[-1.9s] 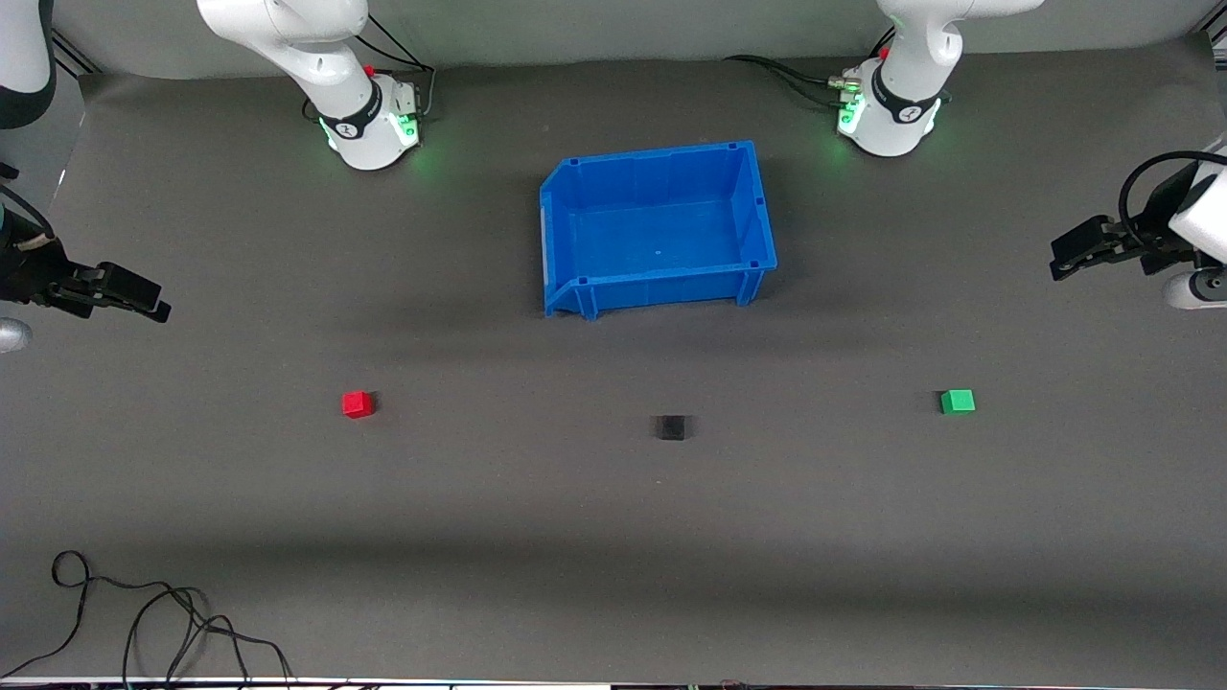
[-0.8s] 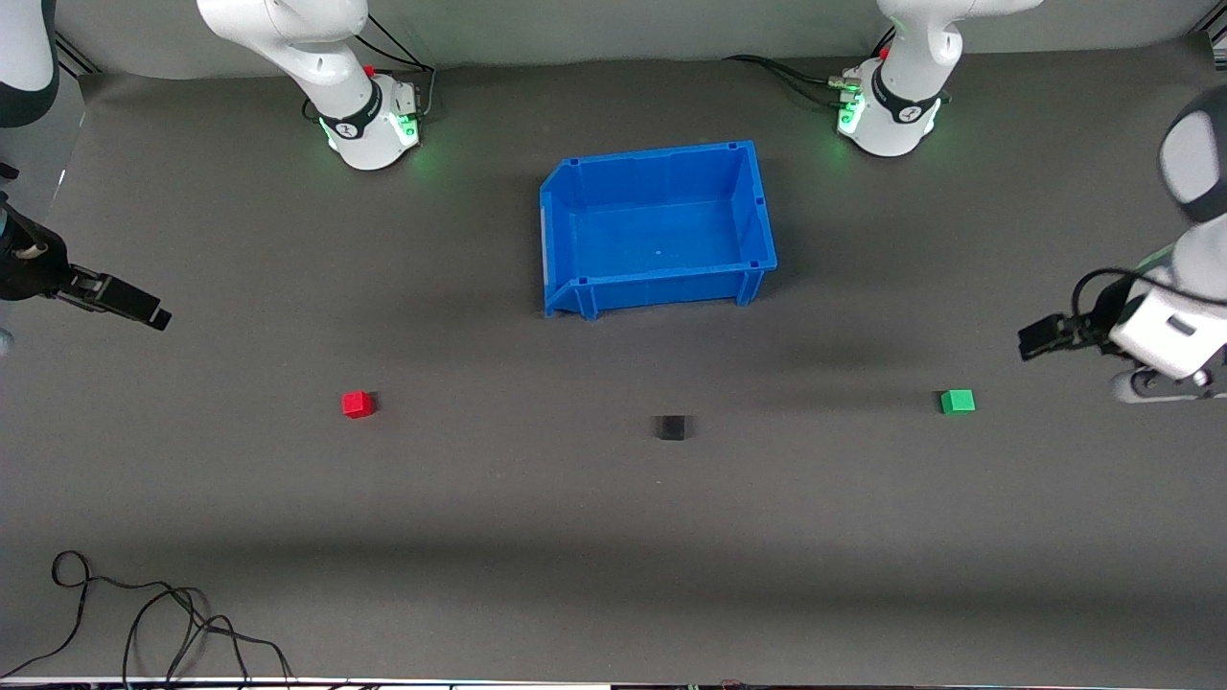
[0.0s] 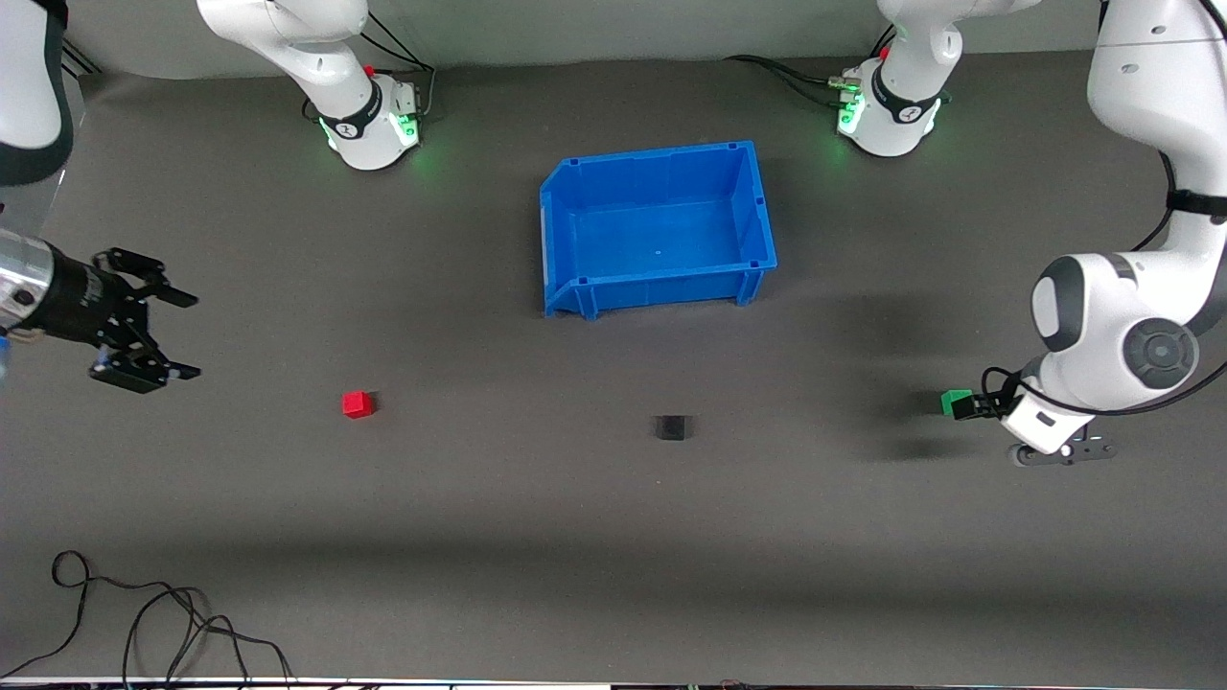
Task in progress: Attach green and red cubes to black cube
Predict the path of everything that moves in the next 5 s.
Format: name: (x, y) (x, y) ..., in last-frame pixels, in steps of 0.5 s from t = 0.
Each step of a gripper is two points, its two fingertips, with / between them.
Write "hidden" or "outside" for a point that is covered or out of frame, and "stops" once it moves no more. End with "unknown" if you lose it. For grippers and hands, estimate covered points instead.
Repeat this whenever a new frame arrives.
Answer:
red cube: (357, 404) (357, 404) (357, 404) (357, 404) (357, 406) (358, 416) (382, 424) (447, 425) (525, 418) (579, 418) (616, 421)
green cube: (957, 401) (957, 401) (957, 401) (957, 403) (955, 406) (948, 416) (937, 423) (921, 428) (904, 436) (854, 445) (779, 450)
robot's left gripper: (962, 414)/(1017, 408) (944, 409)/(992, 406) (941, 409)/(981, 407) (947, 414)/(969, 413) (952, 422)/(974, 419) (959, 440)/(981, 430) (936, 443)/(953, 426) (915, 444)/(929, 424) (910, 457)/(920, 435) (875, 457)/(880, 432) (787, 467)/(787, 443)
robot's right gripper: (193, 306)/(195, 372) (254, 332)/(253, 394) (308, 354)/(307, 406) (337, 378)/(334, 425) (349, 387)/(346, 433) (359, 400)/(358, 424) (378, 421)/(376, 442) (441, 414)/(440, 437) (523, 411)/(520, 433) (589, 410)/(586, 433) (620, 415)/(616, 436)

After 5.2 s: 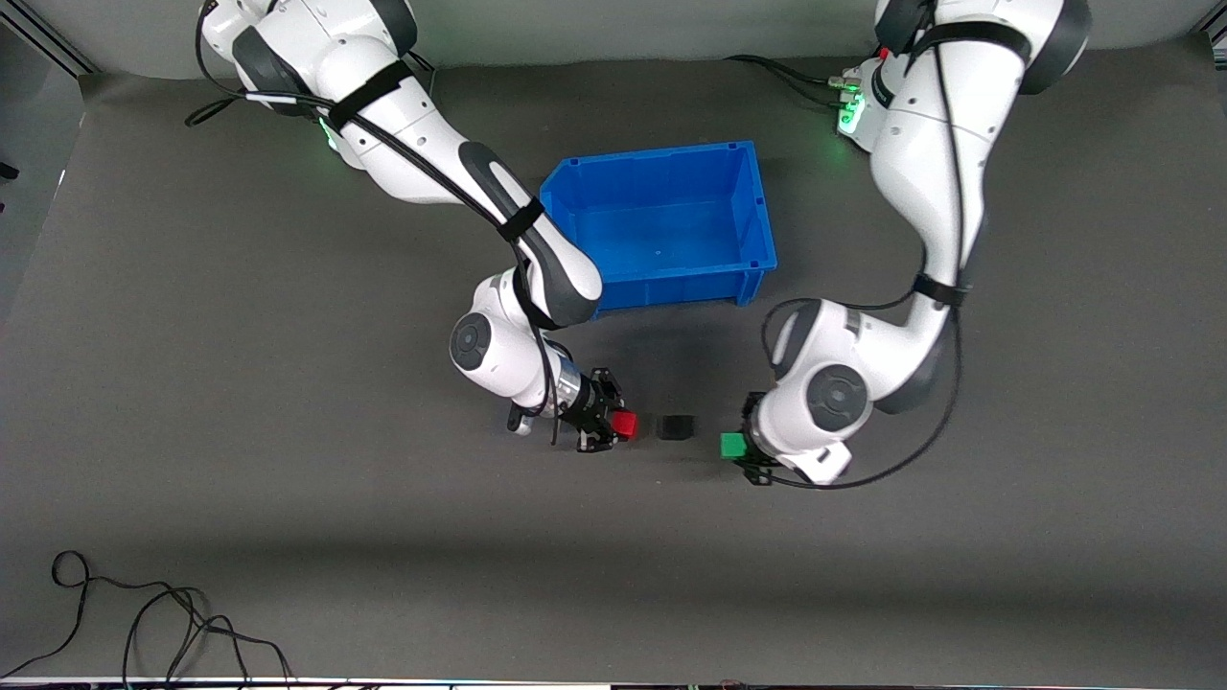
red cube: (623, 424) (638, 422) (646, 423) stops
green cube: (732, 445) (708, 433) (700, 428) stops
robot's left gripper: (745, 460)/(744, 437) (719, 445)/(716, 424) (710, 442)/(708, 421) (706, 441)/(703, 416) (702, 449)/(697, 399) (748, 444)/(746, 390) (855, 429)/(869, 371) (943, 385)/(980, 331) (1016, 342)/(1072, 302) (1093, 278)/(1173, 270) (1082, 254)/(1168, 264)
robot's right gripper: (625, 417)/(621, 439) (639, 414)/(636, 435) (646, 416)/(644, 437) (648, 420)/(647, 441) (650, 409)/(647, 452) (587, 411)/(592, 464) (449, 377)/(473, 432) (327, 336)/(368, 384) (182, 301)/(240, 330) (100, 294)/(172, 300) (87, 297)/(161, 298)

